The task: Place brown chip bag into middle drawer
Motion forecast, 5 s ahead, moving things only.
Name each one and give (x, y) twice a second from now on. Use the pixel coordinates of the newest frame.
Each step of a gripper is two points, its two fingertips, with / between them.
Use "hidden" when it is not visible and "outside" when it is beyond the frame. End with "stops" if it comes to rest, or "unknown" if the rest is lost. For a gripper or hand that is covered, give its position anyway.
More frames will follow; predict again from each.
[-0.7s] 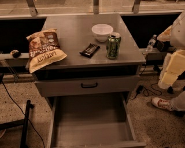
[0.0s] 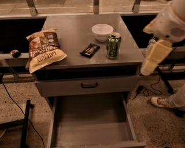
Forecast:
robot gripper: (145, 73)/(144, 30) (114, 57)/(115, 21) (84, 40)/(86, 12) (77, 39)/(81, 11) (49, 41)/(54, 14) (38, 50)/(43, 21) (38, 57)/(42, 28) (40, 61)/(45, 35) (39, 59)/(43, 41) (40, 58)/(42, 48) (39, 57)/(40, 48)

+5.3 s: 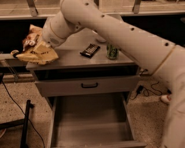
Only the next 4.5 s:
brown chip bag: (38, 46) (30, 50) (30, 51) (36, 64) (43, 77) (53, 93) (69, 118) (71, 127) (72, 130) (72, 131)
robot gripper: (33, 52)/(36, 46) (25, 55)/(30, 48) (25, 55)/(30, 48) (32, 69)/(36, 62) (38, 83)/(42, 76) (48, 100)/(51, 93) (65, 124)/(68, 117) (68, 133)/(70, 126) (69, 136)/(71, 128) (71, 142)/(70, 126)

